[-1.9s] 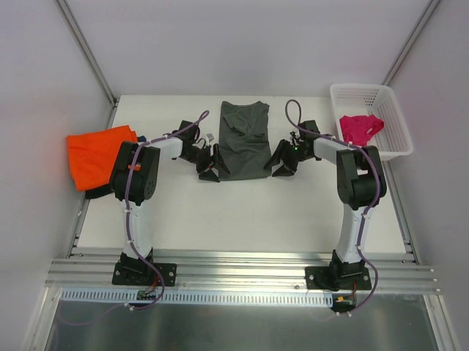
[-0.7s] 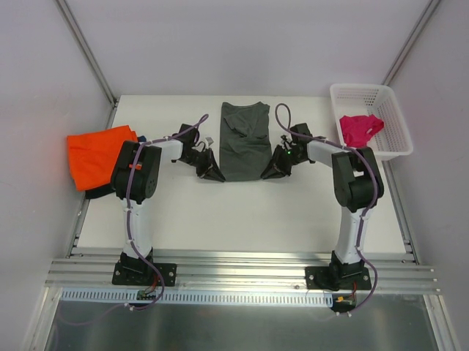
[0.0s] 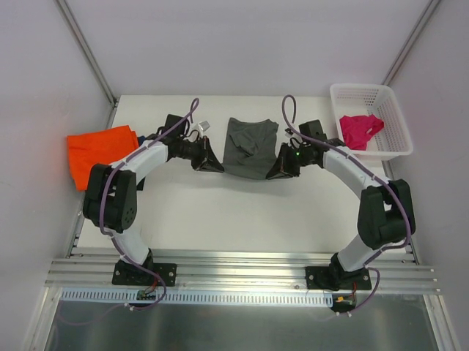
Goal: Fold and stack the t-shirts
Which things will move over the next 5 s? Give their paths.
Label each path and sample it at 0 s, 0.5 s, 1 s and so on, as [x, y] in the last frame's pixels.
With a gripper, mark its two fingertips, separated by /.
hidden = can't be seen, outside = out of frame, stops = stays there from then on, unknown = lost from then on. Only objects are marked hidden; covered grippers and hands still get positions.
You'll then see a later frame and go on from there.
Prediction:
dark grey t-shirt: [250, 149] [252, 149] [252, 151] [254, 141] [254, 140] [254, 140] [254, 140] [249, 142] [246, 144] [247, 145] [248, 147]
robot's left gripper: [223, 169]/[224, 169] [227, 148]/[227, 148] [231, 140]/[231, 140] [228, 125]/[232, 125] [208, 134]/[229, 137] [189, 116]/[211, 117] [204, 133]/[222, 132] [220, 142]/[234, 135] [229, 140]/[236, 135] [231, 143]/[237, 138] [236, 148]/[236, 147]
robot's right gripper: [268, 177]/[268, 177] [268, 156]/[268, 156] [268, 148]/[268, 148] [269, 132]/[269, 132] [266, 124]/[282, 126] [248, 127]/[262, 130] [263, 126]/[275, 133] [259, 129]/[271, 136] [254, 132]/[266, 138] stops

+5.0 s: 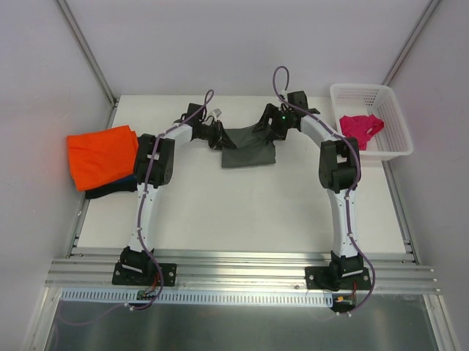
dark grey t-shirt: [248, 147] [211, 135] [174, 143] [135, 140] [114, 139] [111, 144] [103, 145] [103, 146] [103, 146] [98, 149] [95, 152]
robot's left gripper: [236, 148]/[236, 147] [207, 125]/[207, 125] [166, 131]/[167, 131] [124, 129]/[125, 129] [102, 125]/[103, 125] [99, 135]/[100, 135] [86, 137]/[87, 136] [95, 136]/[96, 136] [93, 139]/[94, 138] [77, 150]/[80, 150] [61, 150]/[91, 152]
robot's right gripper: [253, 132]/[266, 138] [270, 121]/[283, 128] [279, 117]/[293, 124] [278, 118]/[292, 125] [277, 120]/[290, 127] [274, 122]/[287, 128] [272, 126]/[286, 133] [265, 128]/[280, 134] [266, 128]/[280, 134] [260, 125]/[275, 130] [263, 123]/[278, 130]

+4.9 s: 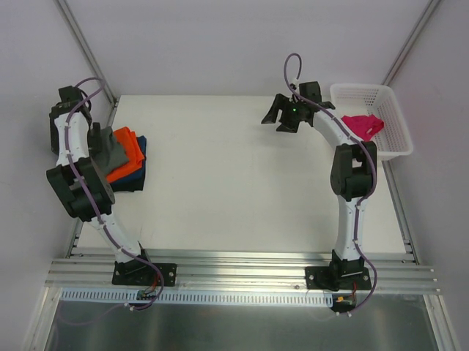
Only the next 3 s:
robot's left gripper: [60, 155]/[90, 156] [91, 124]/[120, 131] [106, 130]/[130, 136] [108, 136]/[129, 141] [116, 143]/[118, 144] [128, 140]/[129, 140] [116, 133]/[141, 142]
robot's right gripper: [263, 123]/[277, 130] [267, 123]/[281, 130] [273, 126]/[286, 136] stops

